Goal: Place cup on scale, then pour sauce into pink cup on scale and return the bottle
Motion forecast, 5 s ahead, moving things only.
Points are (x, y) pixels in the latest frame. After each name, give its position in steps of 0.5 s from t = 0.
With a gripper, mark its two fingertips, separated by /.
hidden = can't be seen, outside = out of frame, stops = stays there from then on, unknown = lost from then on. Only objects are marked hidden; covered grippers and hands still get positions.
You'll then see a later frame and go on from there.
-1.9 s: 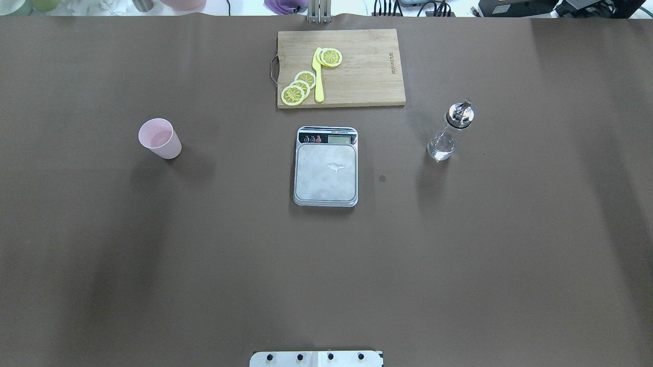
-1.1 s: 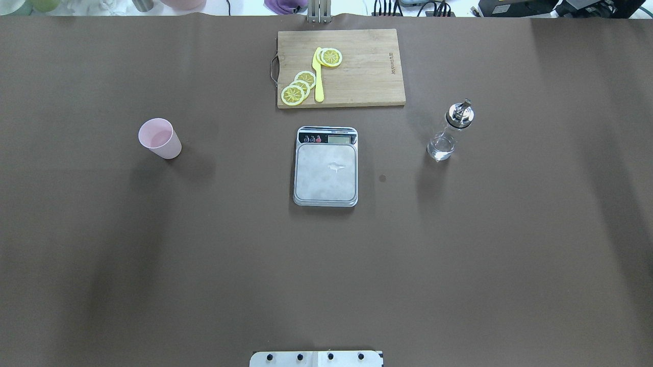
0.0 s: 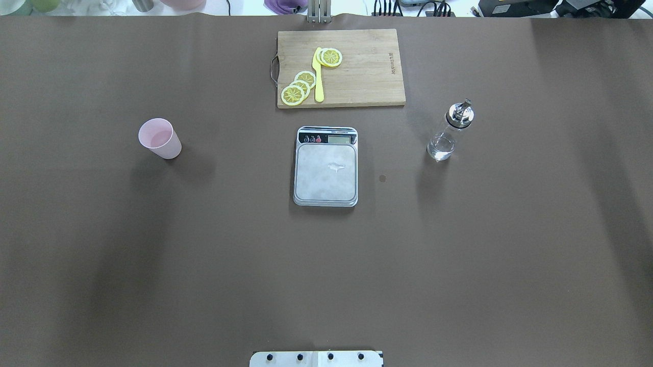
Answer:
robot's left gripper: outside outside outside outside outside/(6, 82) (64, 114)/(109, 108) (95, 124)/(136, 118) (111, 131)/(150, 125) (122, 135)/(156, 130) (128, 135)/(157, 131) (134, 138)/(154, 135)

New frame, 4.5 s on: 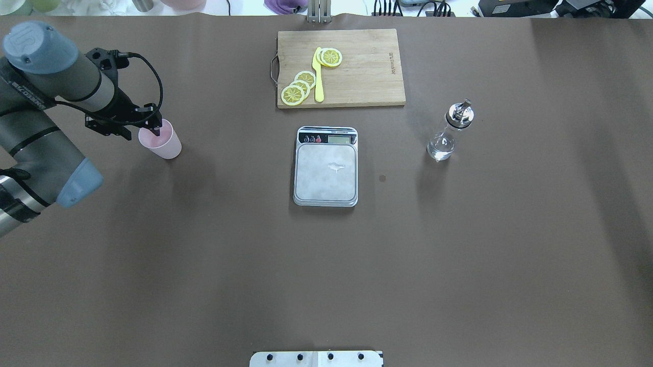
pink plastic cup: (160, 139) (162, 139) (163, 140) (170, 137) (190, 122) (220, 107) (280, 124) (314, 145) (322, 158) (324, 162) (324, 163)
robot's left gripper: (128, 135)/(157, 131) (134, 138)/(154, 135) (138, 140)/(151, 138) (148, 141)/(149, 141) (159, 132)/(160, 131) (202, 110)/(203, 109) (261, 130)/(262, 130) (297, 151)/(298, 151) (306, 165)/(306, 165) stops

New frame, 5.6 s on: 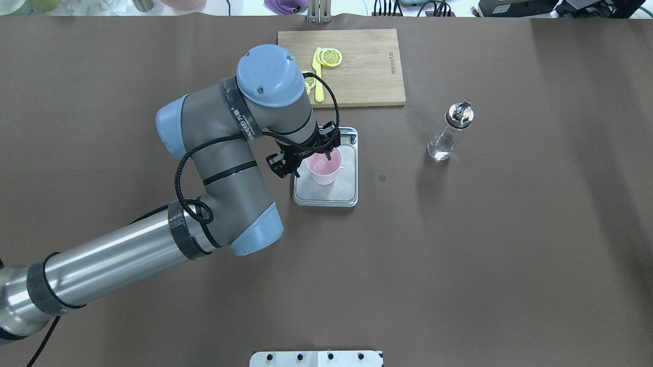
robot's left gripper: (298, 171)/(323, 158) (277, 159)/(315, 139) (233, 153)/(274, 134) (203, 145)/(245, 127) (194, 141)/(235, 123) (192, 142)/(233, 125) (191, 145)/(232, 128) stops
robot's right gripper: outside outside outside (559, 90)/(600, 87) (475, 122)/(518, 121) (453, 147)/(497, 143) (447, 156)/(487, 151) (445, 163)/(482, 156) (443, 161)/(481, 153) (440, 156)/(477, 147) (436, 151)/(472, 142)

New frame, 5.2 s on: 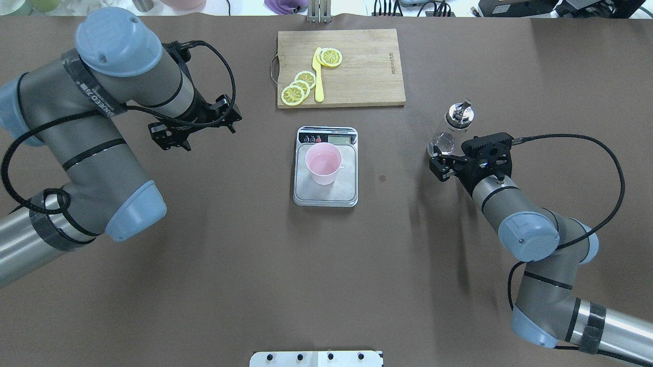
glass bottle with metal spout: (450, 133) (450, 133) (449, 130) (448, 128) (449, 130) (450, 132) (450, 132) (450, 132) (449, 126) (447, 118) (443, 107)
robot's right gripper: (434, 149)/(470, 140) (430, 138)/(466, 130) (424, 129)/(460, 122) (423, 128)/(457, 121) (424, 130)/(459, 122) (424, 131)/(458, 124) (427, 134)/(461, 127) (426, 138)/(459, 130) (426, 135)/(451, 129) (426, 124)/(451, 119) (430, 116)/(457, 106)

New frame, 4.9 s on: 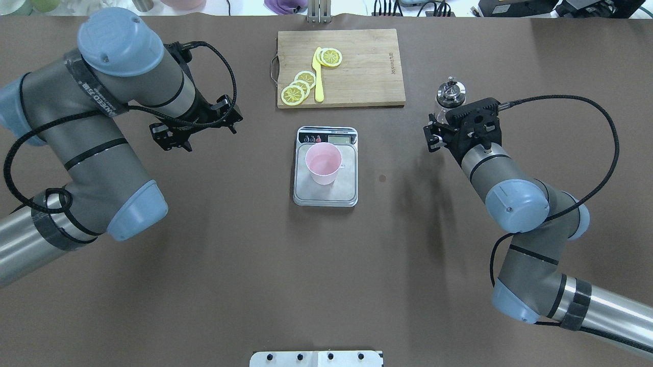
glass bottle with metal spout: (446, 110) (431, 94) (425, 87) (431, 87) (434, 88) (428, 96) (419, 106) (412, 118) (416, 126) (406, 129) (399, 127)
robot's left gripper: (190, 146)/(231, 130) (188, 146)/(228, 130) (188, 146)/(228, 131) (188, 145)/(228, 129) (184, 139)/(225, 123) (160, 125)/(202, 112) (118, 120)/(162, 110) (92, 116)/(137, 109) (88, 117)/(133, 110) stops
robot's right gripper: (430, 117)/(457, 108) (415, 105)/(443, 94) (405, 99)/(433, 88) (416, 99)/(444, 83) (425, 98)/(451, 79) (420, 106)/(445, 86) (413, 114)/(435, 93) (411, 124)/(430, 104) (410, 130)/(426, 111) (404, 133)/(416, 116) (399, 129)/(409, 112)

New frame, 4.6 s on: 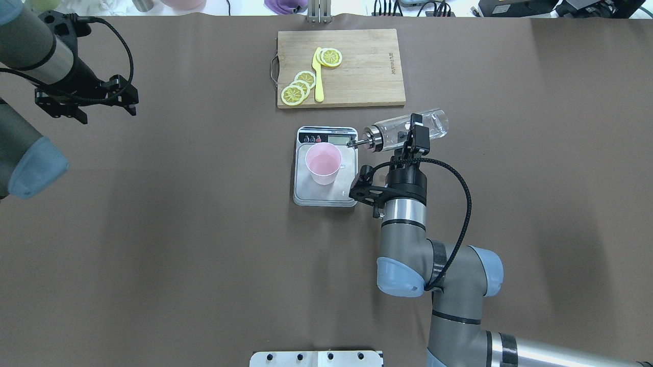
glass bottle with metal spout: (404, 131) (397, 126) (395, 124) (394, 122) (394, 123) (390, 127) (386, 130) (388, 126) (398, 112) (419, 104) (450, 100)
robot's right gripper: (403, 133)/(414, 116) (397, 127)/(406, 110) (395, 124)/(399, 107) (397, 123)/(399, 107) (398, 123)/(399, 107) (394, 124)/(397, 109) (386, 132)/(396, 115) (379, 131)/(395, 114) (384, 118)/(407, 101) (417, 104)/(444, 89) (451, 88)/(481, 78)

